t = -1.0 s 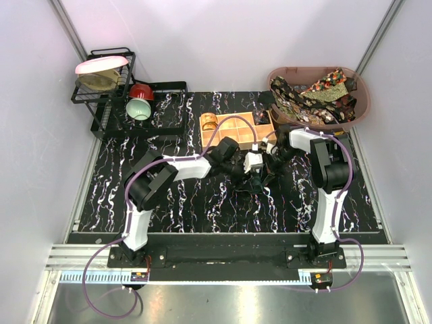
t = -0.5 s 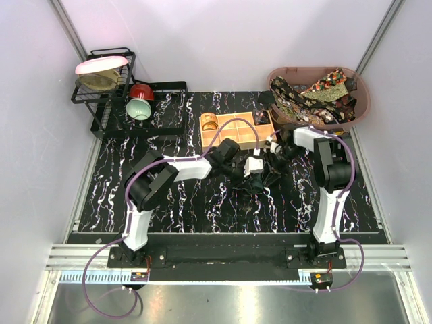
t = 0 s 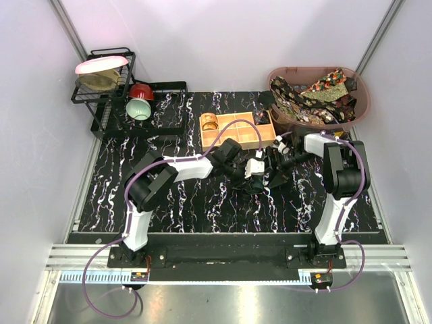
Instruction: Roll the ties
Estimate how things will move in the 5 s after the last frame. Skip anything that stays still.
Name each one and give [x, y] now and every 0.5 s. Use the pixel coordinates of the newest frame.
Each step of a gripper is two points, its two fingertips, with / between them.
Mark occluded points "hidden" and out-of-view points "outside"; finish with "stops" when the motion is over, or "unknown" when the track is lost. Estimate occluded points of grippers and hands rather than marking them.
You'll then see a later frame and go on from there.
dark green rolled tie: [255, 184] [255, 184] [255, 184] [253, 182] [257, 154] [262, 125] [266, 122] [265, 129] stops
left gripper: [252, 189]/[259, 180] [252, 189]/[258, 180] [251, 189]/[257, 180] [241, 194]/[252, 180] [224, 189]/[236, 180] [207, 184]/[220, 179] [199, 187]/[214, 182] [195, 189]/[210, 185] [194, 191]/[209, 186] stops
right gripper: [269, 186]/[265, 171] [264, 186]/[262, 174] [257, 186]/[256, 178] [256, 185]/[255, 178] [260, 156]/[259, 150] [266, 128]/[263, 122] [269, 123]/[264, 119] [269, 129]/[263, 126] [269, 130]/[263, 128] stops

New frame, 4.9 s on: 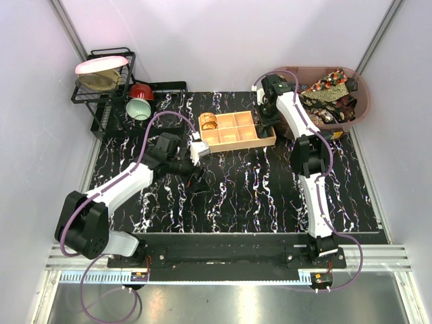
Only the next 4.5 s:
left gripper: [193, 194]/[209, 189] [193, 194]/[209, 189] [193, 194]/[209, 189] [193, 195]/[209, 190] [193, 195]/[209, 191] [192, 196]/[208, 192] [190, 193]/[206, 189] [182, 178]/[196, 173] [173, 163]/[186, 157] [167, 151]/[179, 145]
right gripper: [267, 131]/[261, 130] [267, 131]/[261, 130] [268, 130]/[260, 129] [268, 130]/[258, 128] [268, 127]/[257, 125] [267, 127]/[258, 125] [268, 128]/[259, 126] [273, 139]/[266, 134] [279, 149]/[273, 141] [283, 157]/[279, 146]

